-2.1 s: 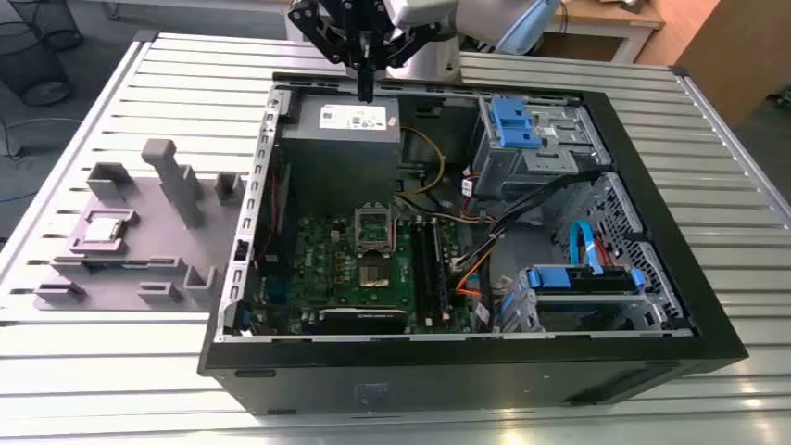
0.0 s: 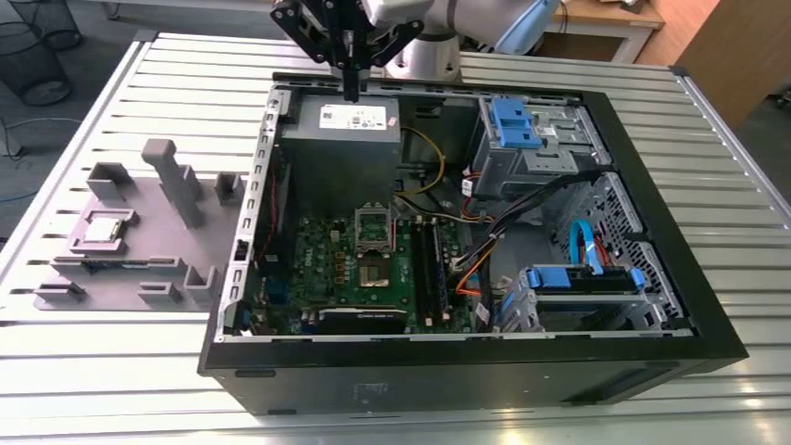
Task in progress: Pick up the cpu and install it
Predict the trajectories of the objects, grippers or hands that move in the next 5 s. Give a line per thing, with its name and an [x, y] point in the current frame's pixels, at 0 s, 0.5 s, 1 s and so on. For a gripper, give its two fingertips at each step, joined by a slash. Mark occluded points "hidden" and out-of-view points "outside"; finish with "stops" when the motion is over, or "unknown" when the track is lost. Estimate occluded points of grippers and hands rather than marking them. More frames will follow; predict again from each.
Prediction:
gripper: [353, 102]/[352, 102] [347, 102]/[347, 102] [347, 102]/[346, 102] [346, 102]/[345, 102] [338, 102]/[338, 102] [329, 102]/[328, 102] [316, 102]/[316, 102] [303, 102]/[303, 102] [292, 102]/[292, 102] [282, 102]/[282, 102] [271, 102]/[270, 102]

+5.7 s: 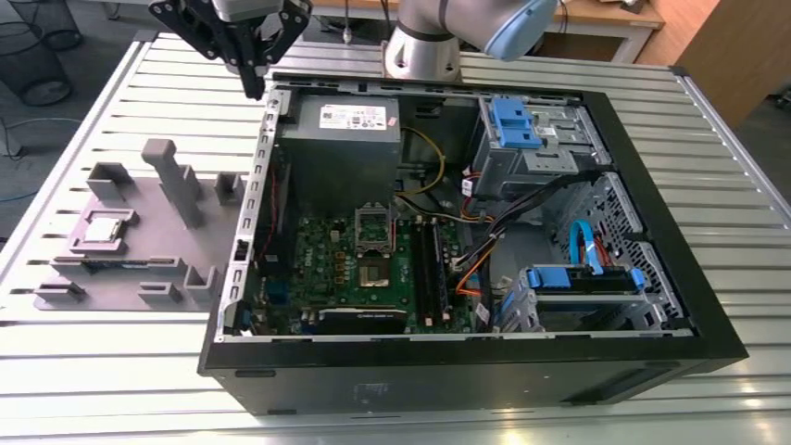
gripper: [258, 102]/[258, 102] [251, 102]/[250, 102] [242, 103]/[242, 102] [233, 103]/[232, 103] [224, 103]/[224, 103] [217, 103]/[216, 103] [215, 103]/[215, 103] [215, 103]/[214, 103] [212, 103]/[211, 103] [209, 103]/[208, 103] [203, 103]/[202, 103]

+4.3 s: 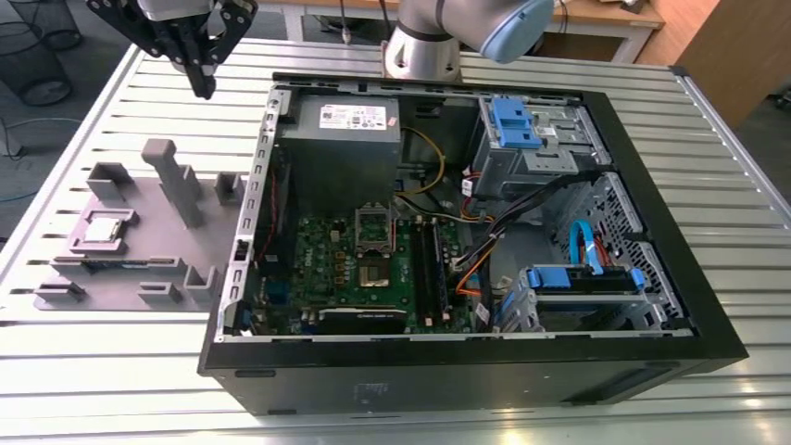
gripper: [209, 103]/[209, 103] [203, 103]/[202, 103] [202, 103]/[202, 103] [199, 103]/[198, 103] [193, 103]/[192, 103] [184, 103]/[183, 103] [176, 103]/[175, 103] [167, 103]/[167, 103] [161, 104]/[160, 103] [155, 105]/[155, 105] [151, 107]/[150, 107]

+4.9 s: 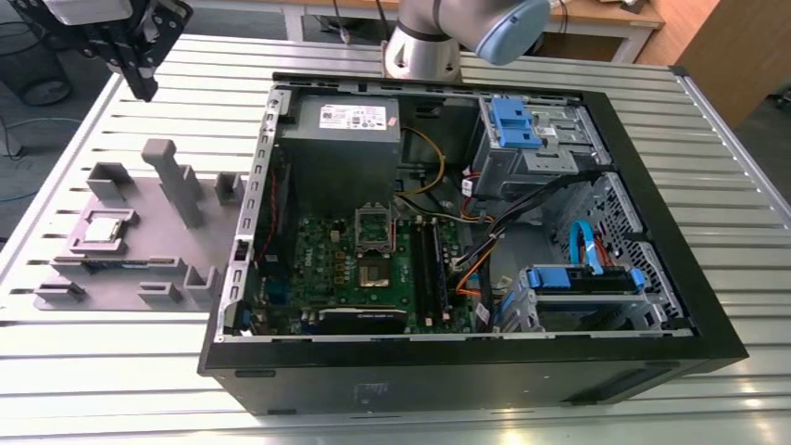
gripper: [152, 106]/[151, 106] [147, 109]/[147, 109] [141, 111]/[141, 111] [133, 112]/[133, 112] [125, 114]/[124, 114] [117, 116]/[116, 116] [110, 117]/[109, 117] [104, 118]/[104, 117] [99, 118]/[98, 118] stops

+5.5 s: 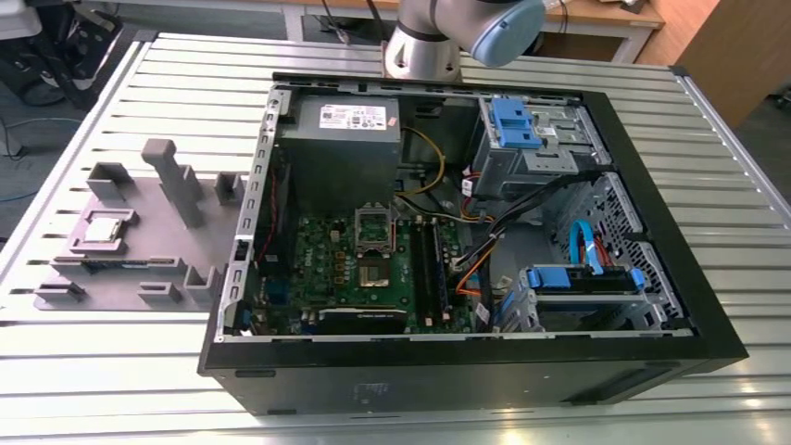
gripper: [93, 119]/[93, 119] [91, 123]/[90, 123] [86, 129]/[86, 129] [82, 135]/[82, 135] [80, 142]/[80, 142] [80, 145]/[79, 145] [80, 145]/[79, 145] [78, 147]/[77, 147] [73, 152]/[73, 152] [67, 156]/[67, 156] [66, 162]/[65, 162]

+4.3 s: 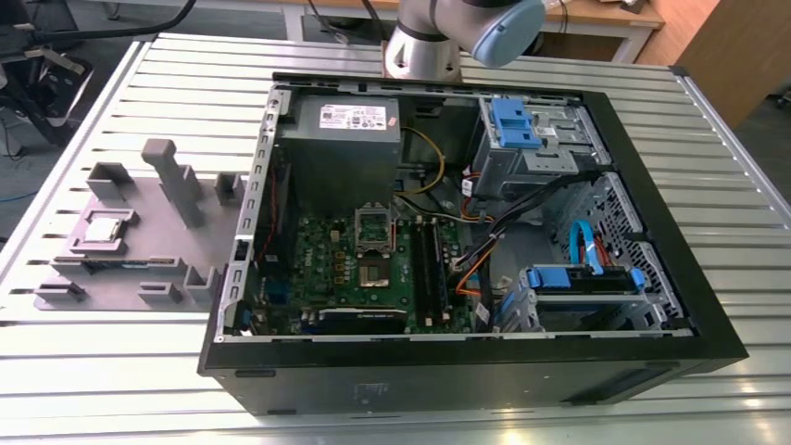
gripper: [70, 154]/[69, 154] [66, 159]/[65, 159] [67, 165]/[66, 165] [69, 171]/[69, 171] [72, 175]/[71, 175] [74, 177]/[73, 177] [76, 180]/[75, 180] [78, 184]/[77, 184] [80, 187]/[79, 187] stops

